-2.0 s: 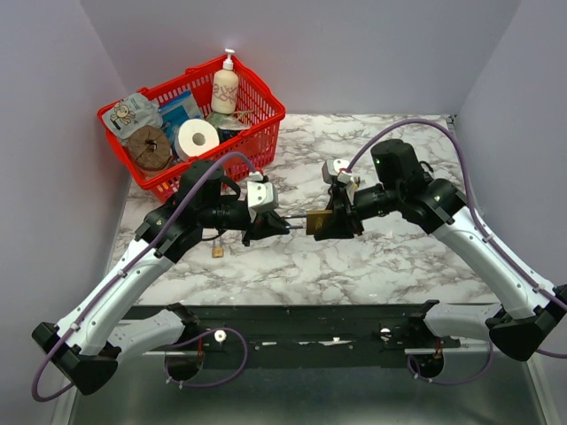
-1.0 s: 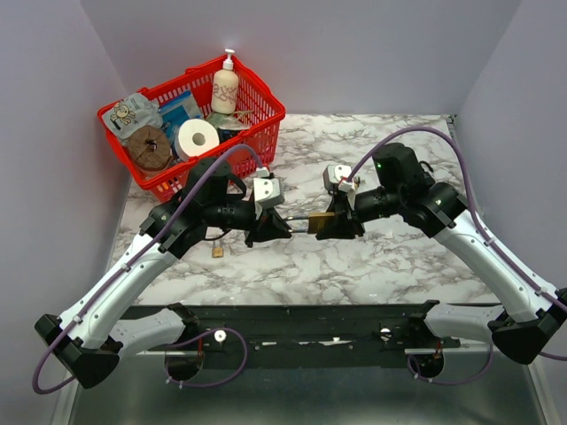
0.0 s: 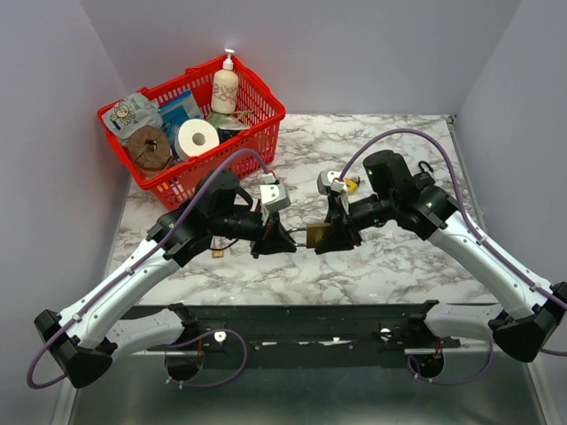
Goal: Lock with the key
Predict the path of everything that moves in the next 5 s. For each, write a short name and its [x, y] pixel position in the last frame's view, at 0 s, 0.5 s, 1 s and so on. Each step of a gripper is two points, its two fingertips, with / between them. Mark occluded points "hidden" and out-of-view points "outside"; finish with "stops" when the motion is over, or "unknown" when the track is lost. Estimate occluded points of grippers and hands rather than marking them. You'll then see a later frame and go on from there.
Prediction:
large brass padlock: [311, 236] [307, 243] [318, 192] [335, 169] [340, 165] [339, 166] [334, 168] [328, 175] [325, 178] stops
robot's left gripper: [300, 249]/[300, 249] [295, 253]/[295, 253] [282, 178]/[298, 195] [311, 162]/[330, 159] [330, 170]/[345, 159] [334, 169]/[349, 156] [334, 168]/[346, 158] [328, 177]/[343, 168] [325, 178]/[340, 170] stops
robot's right gripper: [312, 250]/[311, 245] [310, 258]/[310, 252] [314, 202]/[317, 197] [331, 178]/[335, 173] [332, 174]/[337, 170] [328, 175]/[332, 171] [326, 176]/[331, 172] [322, 183]/[332, 173] [322, 192]/[333, 180] [326, 185]/[328, 183] [324, 183]/[327, 181]

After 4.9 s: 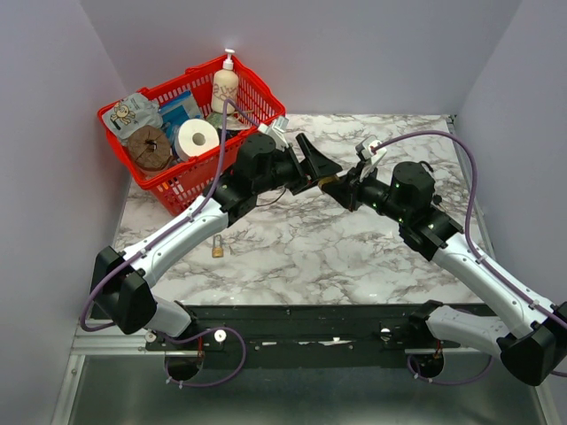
large brass padlock: [323, 178] [322, 179] [319, 184] [319, 185] [317, 183] [316, 180] [304, 184] [279, 227] [256, 243] stops
small silver key: hidden hidden hidden hidden [326, 197] [326, 199] [326, 206] [329, 212] [327, 214] [324, 216] [318, 227]
robot's left gripper: [323, 179]/[341, 168] [324, 180]/[339, 170] [318, 187]/[334, 176] [316, 186]/[332, 176] [315, 186]/[331, 175] [315, 185]/[331, 175] [300, 166]/[317, 154] [269, 234]/[290, 232] [246, 247]/[268, 246] [245, 247]/[266, 246] [247, 241]/[275, 239]
robot's right gripper: [324, 184]/[327, 182] [326, 182]/[328, 180] [319, 191]/[330, 181] [321, 200]/[330, 191] [323, 202]/[327, 198] [324, 199]/[324, 199] [327, 213]/[327, 213] [331, 219]/[331, 219] [328, 221]/[328, 221] [327, 223]/[327, 223] [323, 226]/[323, 226]

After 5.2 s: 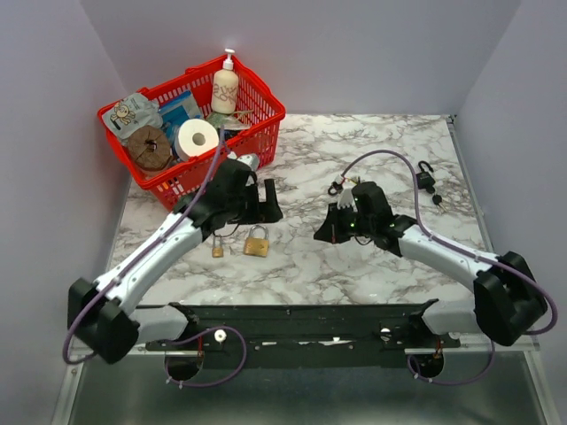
yellow padlock: [346, 186] [346, 186] [346, 186] [346, 186] [346, 186] [346, 187] [346, 187] [346, 189] [347, 199] [348, 209] [348, 211]
small silver key: [315, 232] [290, 242] [278, 246] stops
silver keys on ring: [360, 181] [360, 181] [360, 181] hidden hidden hidden hidden hidden hidden [363, 213] hidden
robot's left gripper: [254, 217]/[281, 216] [235, 204]/[262, 202] [228, 198]/[255, 194] [227, 195]/[254, 192] [238, 179]/[265, 182] [243, 176]/[269, 182] [242, 175]/[267, 181] [242, 176]/[268, 181] [242, 175]/[268, 179] stops
robot's right gripper: [315, 236]/[315, 236] [288, 246]/[288, 246] [276, 250]/[280, 251] [280, 240]/[296, 242] [329, 185]/[347, 170] [340, 189]/[349, 172] [343, 190]/[349, 177] [345, 190]/[350, 179] [347, 195]/[354, 183] [344, 218]/[358, 206] [352, 212]/[356, 190]

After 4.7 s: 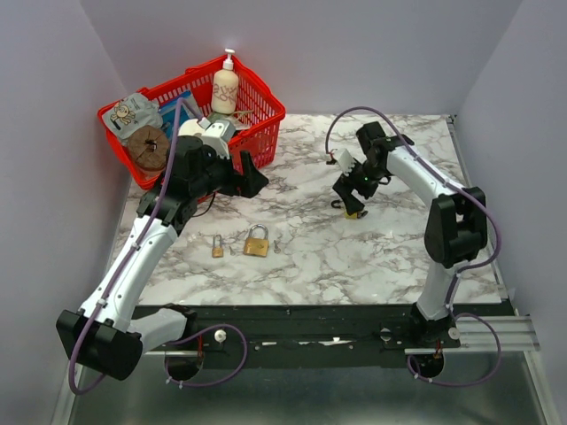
yellow padlock: [348, 211] [348, 211] [348, 211] [347, 212] [324, 226] [310, 243] [306, 251] [305, 251] [304, 251] [312, 241] [318, 235]
silver keys on ring: [363, 213] hidden hidden hidden [331, 247] [328, 255] [326, 261] hidden [322, 257] hidden hidden
robot's left gripper: [242, 174]/[267, 180] [244, 172]/[269, 180] [244, 173]/[268, 181] [242, 173]/[266, 183] [257, 214]/[263, 242] [287, 232]/[285, 253] [295, 238]/[293, 249] [296, 243]/[295, 248] [293, 247]/[293, 247] [301, 238]/[301, 238] [305, 235]/[305, 235]
robot's right gripper: [349, 213]/[359, 195] [352, 214]/[354, 192] [349, 225]/[349, 205] [347, 223]/[347, 211] [325, 229]/[322, 216] [313, 255]/[308, 245] [310, 261]/[304, 251] [309, 261]/[303, 251] [323, 268]/[313, 244] [324, 259]/[317, 230] [318, 246]/[316, 236]

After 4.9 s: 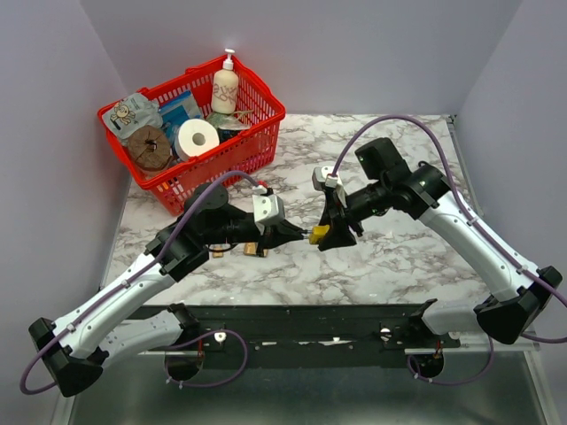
yellow padlock: [317, 235] [319, 234] [320, 234] [320, 233] [313, 221] [322, 194] [322, 180] [315, 184] [307, 185] [302, 189] [302, 194]
robot's left gripper: [304, 235]/[304, 235] [308, 235]/[308, 235] [314, 234]/[314, 234] [316, 233]/[316, 233] [302, 219]/[302, 219] [291, 173]/[307, 174] [313, 186]/[327, 176] [317, 185]/[325, 176] [308, 184]/[316, 177] [304, 189]/[311, 183] [304, 192]/[311, 186]
robot's right gripper: [318, 247]/[316, 234] [319, 246]/[317, 235] [320, 246]/[320, 235] [318, 244]/[318, 234] [307, 235]/[308, 225] [318, 203]/[324, 196] [315, 190]/[322, 183] [308, 191]/[316, 184] [307, 199]/[322, 184] [317, 204]/[327, 190] [310, 206]/[316, 195]

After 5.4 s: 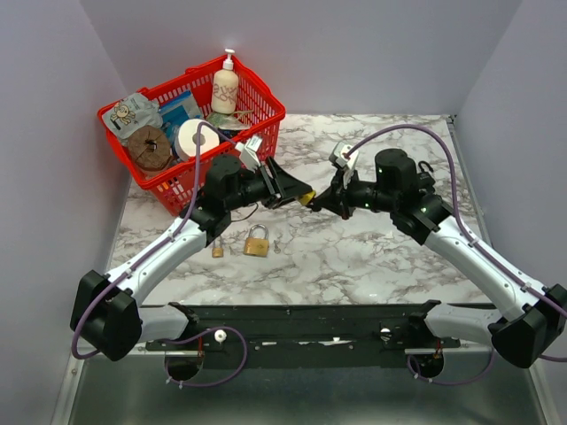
yellow padlock: [303, 195] [295, 182] [284, 202] [279, 219] [285, 226] [294, 232] [296, 241] [298, 243] [299, 245] [301, 247] [302, 250]
silver keys on ring: [315, 205] [320, 218] [326, 242] [329, 255] [324, 251] [320, 247] stops
robot's left gripper: [303, 192]/[310, 186] [295, 180]/[302, 174] [281, 199]/[291, 198] [278, 213]/[288, 214] [290, 226]/[296, 229] [303, 225]/[300, 228] [308, 237]/[303, 241] [309, 239]/[304, 244] [311, 241]/[306, 246] [313, 243]/[307, 248] [314, 246]/[309, 252]
robot's right gripper: [314, 201]/[314, 201] [322, 217]/[322, 217] [325, 251]/[325, 251] [326, 243]/[326, 243] [318, 238]/[333, 224] [322, 255]/[325, 215] [307, 262]/[308, 220] [303, 265]/[303, 222] [303, 259]/[303, 224] [302, 259]/[301, 234] [306, 262]/[304, 239]

